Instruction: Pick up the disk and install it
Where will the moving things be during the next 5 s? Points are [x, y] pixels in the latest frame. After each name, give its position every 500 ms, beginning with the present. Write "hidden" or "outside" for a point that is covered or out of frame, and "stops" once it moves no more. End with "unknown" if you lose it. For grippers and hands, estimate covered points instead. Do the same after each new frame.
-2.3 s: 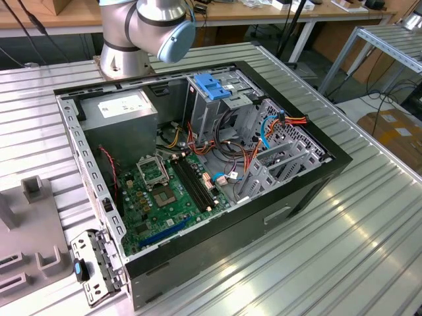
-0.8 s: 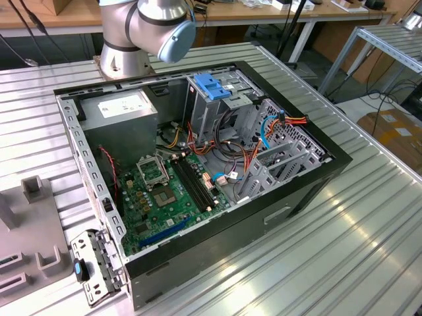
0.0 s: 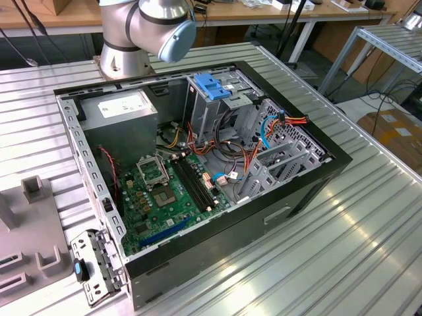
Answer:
hard disk in blue caddy: hidden hidden hidden hidden hidden hidden hidden [5, 97] [7, 90] [9, 83] [11, 76]

